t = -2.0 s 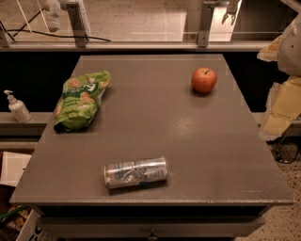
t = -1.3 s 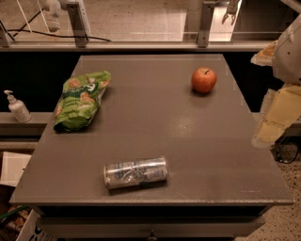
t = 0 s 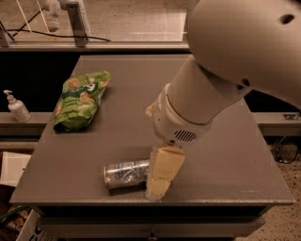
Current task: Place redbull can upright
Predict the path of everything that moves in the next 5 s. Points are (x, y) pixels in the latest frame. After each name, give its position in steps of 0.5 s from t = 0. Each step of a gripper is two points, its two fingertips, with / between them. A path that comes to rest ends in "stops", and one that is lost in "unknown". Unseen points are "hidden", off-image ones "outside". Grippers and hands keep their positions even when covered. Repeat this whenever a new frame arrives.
silver and blue Red Bull can: (136, 173) (136, 173) (136, 173) (136, 173) (136, 173) (138, 164) (140, 162) (135, 146) (131, 130) (125, 116) (119, 112)
robot gripper with yellow fingers: (153, 198)/(146, 112) (126, 205)/(124, 122) (109, 213)/(110, 131) (113, 213)/(114, 136) (119, 200)/(120, 144) (124, 181)/(125, 157) (126, 179)/(127, 155) (120, 159)/(122, 135) (114, 138)/(117, 115) (108, 120)/(112, 98) (104, 115)/(108, 94)

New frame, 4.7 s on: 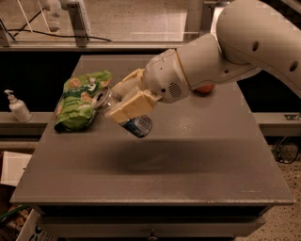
silver and blue Red Bull can: (122, 112) (118, 111) (125, 108) (138, 104) (153, 102) (160, 107) (164, 112) (169, 117) (174, 120) (178, 119) (183, 116)
robot gripper with yellow fingers: (106, 116)/(110, 95) (102, 115)/(107, 93) (111, 112)/(115, 90) (128, 109)/(130, 87) (145, 108)/(147, 84) (153, 114)/(156, 90) (158, 118)/(161, 95) (162, 122)/(167, 100) (167, 124)/(174, 103) (170, 123)/(180, 103) (175, 120)/(188, 102)

